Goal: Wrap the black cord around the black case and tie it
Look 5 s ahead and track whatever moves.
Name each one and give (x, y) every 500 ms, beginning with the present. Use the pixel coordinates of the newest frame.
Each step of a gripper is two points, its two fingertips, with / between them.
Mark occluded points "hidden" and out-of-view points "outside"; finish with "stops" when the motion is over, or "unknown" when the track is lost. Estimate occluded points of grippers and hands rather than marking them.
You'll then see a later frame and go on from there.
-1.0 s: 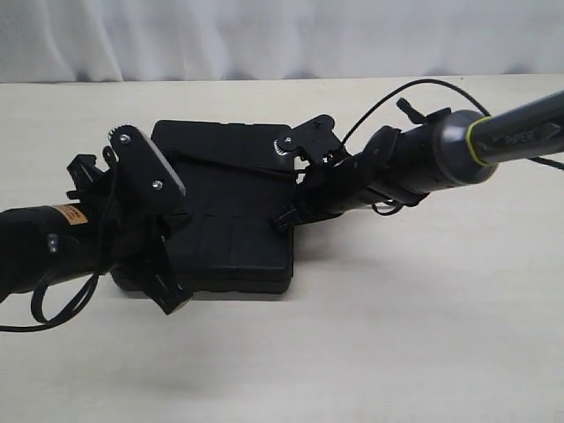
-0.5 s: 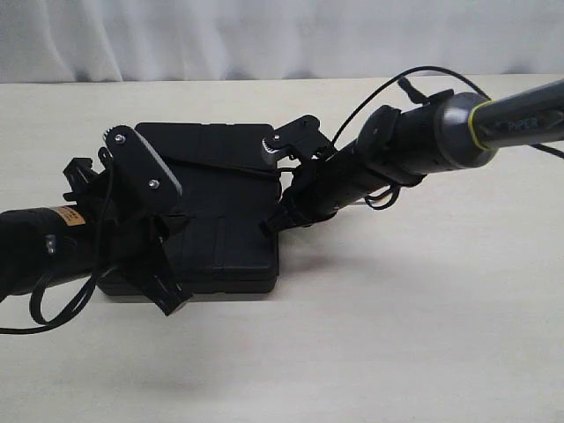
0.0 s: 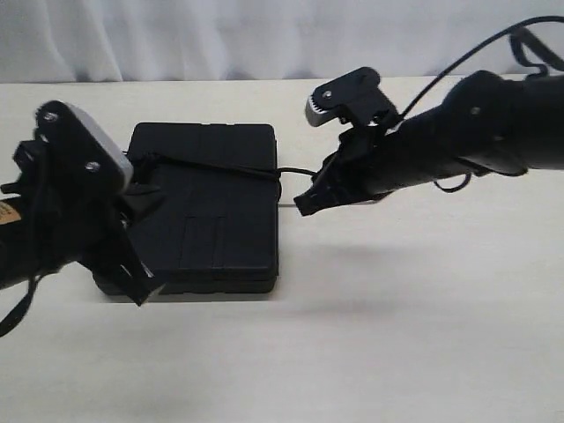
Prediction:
robot's left gripper: (158, 194)/(158, 194) (28, 94)/(28, 94) outside outside outside outside outside outside outside outside outside
robot's right gripper: (316, 185)/(319, 184) (411, 146)/(414, 144) (556, 97)/(560, 96) outside outside stops

